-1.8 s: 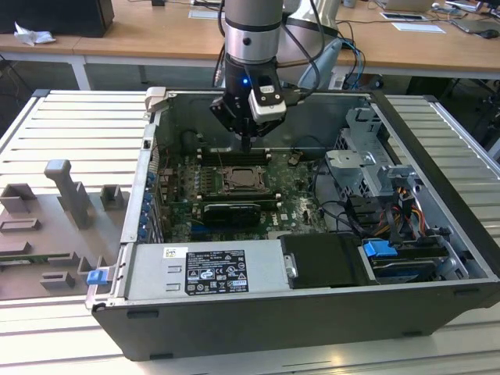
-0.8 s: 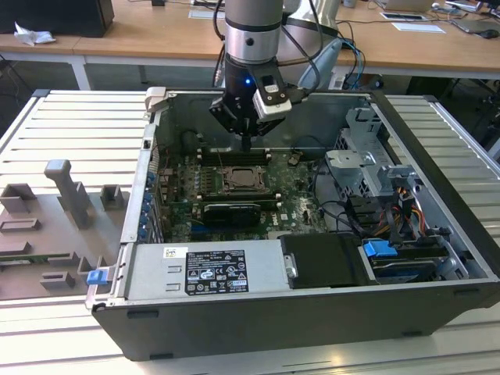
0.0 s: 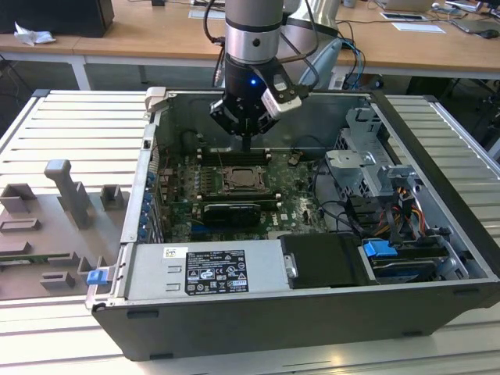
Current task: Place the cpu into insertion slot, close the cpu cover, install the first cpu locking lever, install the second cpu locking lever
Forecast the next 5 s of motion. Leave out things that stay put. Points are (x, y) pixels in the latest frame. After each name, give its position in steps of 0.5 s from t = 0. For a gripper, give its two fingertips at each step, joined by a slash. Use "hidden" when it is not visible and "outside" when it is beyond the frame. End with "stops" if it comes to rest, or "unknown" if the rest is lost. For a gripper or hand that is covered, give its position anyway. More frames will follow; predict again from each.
metal CPU locking lever: (220, 159) (220, 159) (220, 159) (220, 159) (220, 159) (220, 159) (220, 159) (221, 159) (226, 159) (232, 160) (238, 160)
gripper: (246, 151)/(246, 151) (243, 151)/(243, 151) (231, 151)/(231, 151) (219, 153)/(219, 153) (207, 154)/(207, 154) (207, 153)/(207, 153) (209, 151)/(208, 151) (214, 151)/(213, 151) (228, 152)/(227, 152) (232, 150)/(232, 150) (237, 154)/(236, 154)

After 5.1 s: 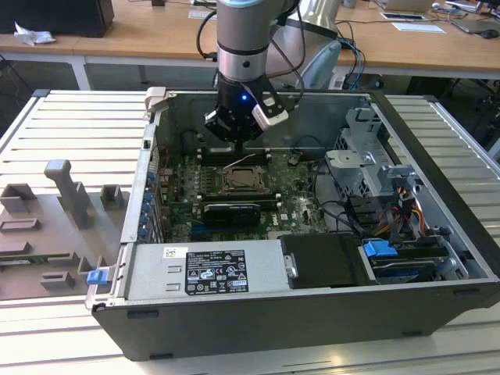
gripper: (238, 155)/(238, 155) (240, 158)/(240, 158) (241, 158)/(241, 158) (243, 158)/(242, 158) (246, 158)/(245, 158) (248, 159)/(248, 159) (249, 160)/(249, 160) (250, 162)/(249, 162) stops

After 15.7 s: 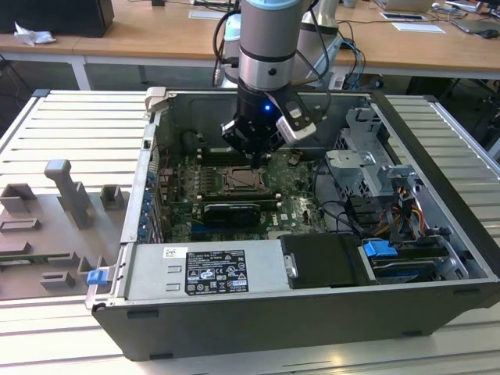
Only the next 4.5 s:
gripper: (256, 167)/(255, 167) (256, 171)/(256, 171) (256, 174)/(256, 174) (257, 175)/(256, 175) (257, 177)/(257, 177) (257, 181)/(257, 181) (249, 183)/(249, 183) (240, 187)/(239, 187) (231, 190)/(231, 190) (229, 192)/(229, 192)

